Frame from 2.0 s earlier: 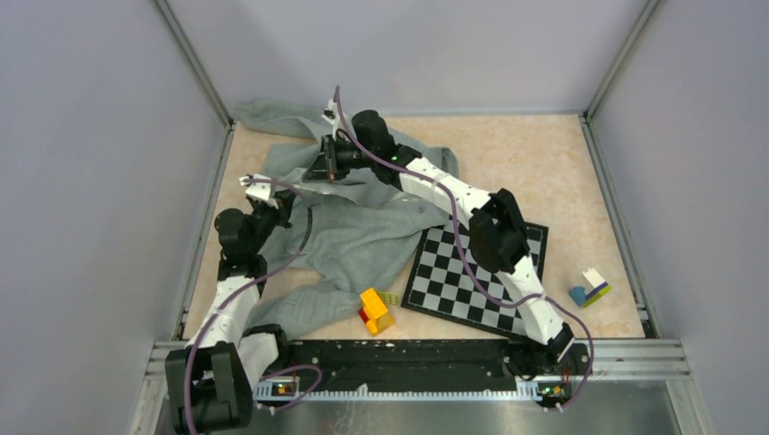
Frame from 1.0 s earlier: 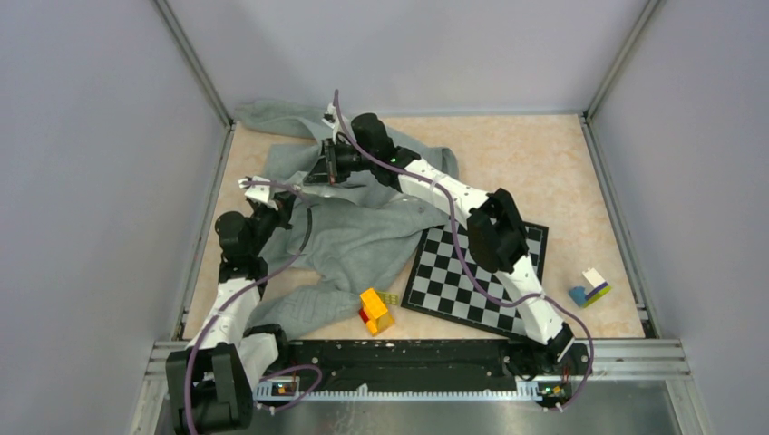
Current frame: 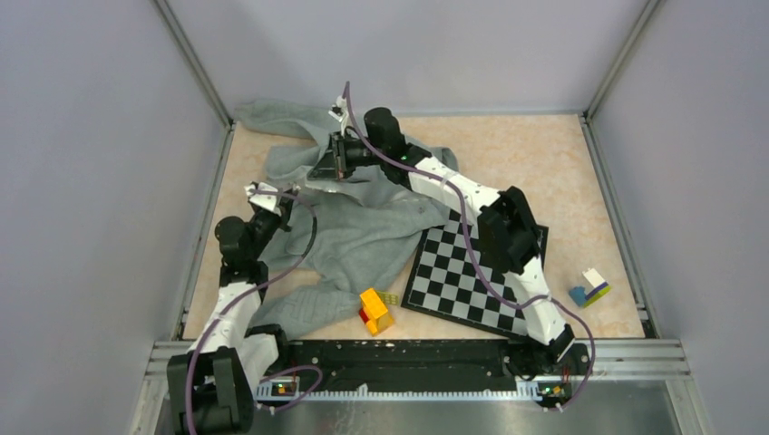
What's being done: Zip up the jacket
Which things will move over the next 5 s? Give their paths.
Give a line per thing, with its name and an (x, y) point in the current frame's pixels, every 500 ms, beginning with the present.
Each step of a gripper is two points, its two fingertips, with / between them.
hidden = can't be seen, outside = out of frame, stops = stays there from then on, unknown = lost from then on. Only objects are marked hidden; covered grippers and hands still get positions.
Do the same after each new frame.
robot's left gripper: (296, 190)/(296, 190) (295, 189)/(295, 189) (295, 189)/(295, 189) (295, 189)/(295, 189) (296, 189)/(296, 189) (294, 189)/(294, 189) (295, 190)/(295, 190) (291, 187)/(291, 187) (292, 188)/(301, 190) (277, 176)/(303, 175) (268, 172)/(277, 161)
robot's right gripper: (308, 177)/(308, 177) (305, 179)/(305, 179) (304, 179)/(304, 179) (301, 178)/(301, 178) (297, 176)/(297, 176) (288, 176)/(288, 176) (287, 177)/(287, 177) (279, 175)/(279, 175) stops

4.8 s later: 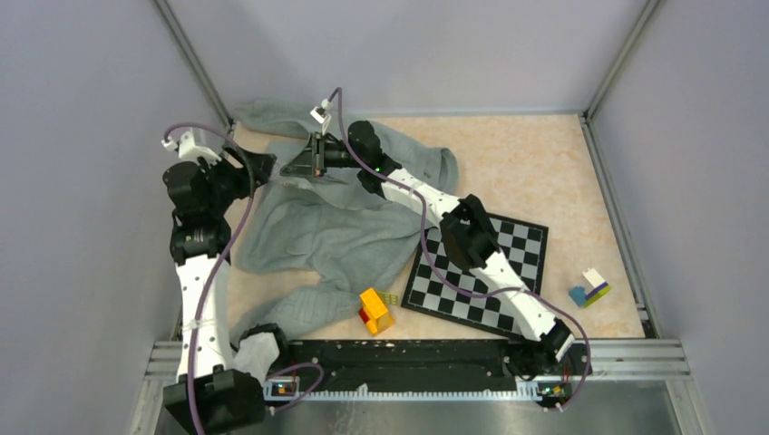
robot's left gripper: (256, 167)/(273, 156) (278, 172)/(283, 165) (278, 171)/(285, 163) (286, 163)/(286, 163) (274, 166)/(284, 157) (278, 160)/(291, 153) (280, 171)/(291, 165) (272, 172)/(284, 164) (282, 174)/(286, 170) (276, 175)/(282, 164) (282, 173)/(287, 164)

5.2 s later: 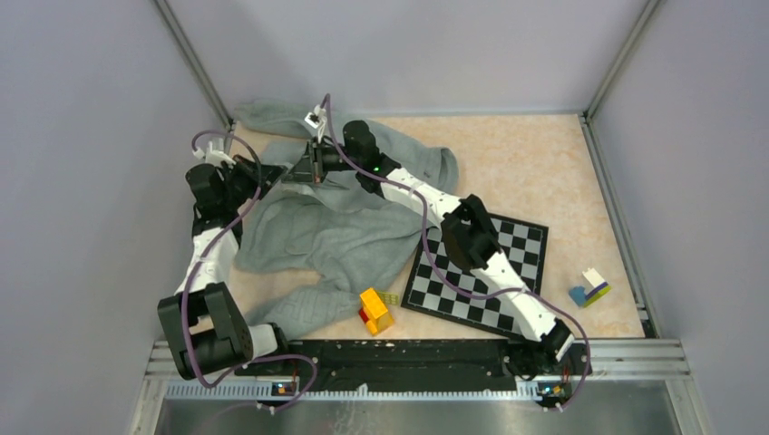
robot's left gripper: (285, 167)/(285, 167) (276, 164)/(276, 164) (274, 168)/(274, 168) (273, 168)/(273, 168) (274, 169)/(274, 169) (273, 170)/(273, 170) (266, 169)/(266, 169) (278, 170)/(279, 170) (260, 180)/(278, 167) (276, 182)/(289, 174) (282, 182)/(282, 182)
robot's right gripper: (282, 181)/(282, 181) (292, 187)/(305, 180) (293, 215)/(300, 206) (285, 202)/(290, 196) (281, 198)/(285, 194) (276, 194)/(276, 194) (290, 195)/(290, 195) stops

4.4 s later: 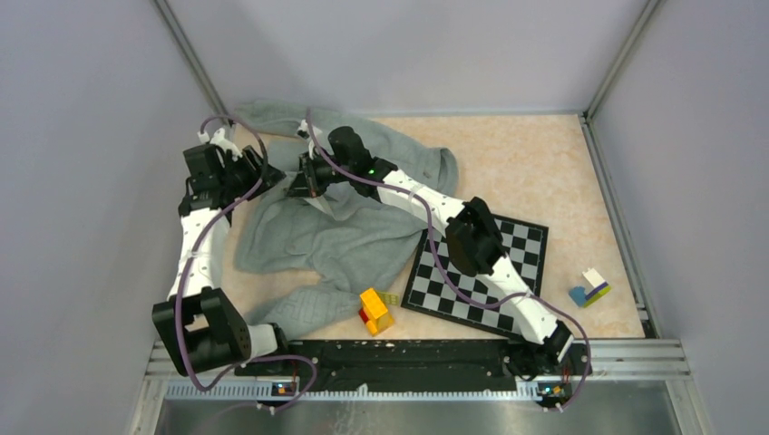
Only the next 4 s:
robot's left gripper: (272, 181)/(284, 174) (284, 181)/(286, 180) (269, 177)/(269, 177) (229, 171)/(229, 171) (225, 180)/(225, 180) (233, 182)/(233, 182) (211, 182)/(235, 162) (291, 167)/(317, 158) (314, 124)/(337, 150)
robot's right gripper: (285, 197)/(285, 197) (285, 197)/(285, 197) (292, 192)/(292, 192) (320, 207)/(320, 207) (383, 206)/(383, 206) (437, 199)/(437, 199) (426, 192)/(454, 181) (493, 160)/(533, 152) (573, 143)/(624, 138)

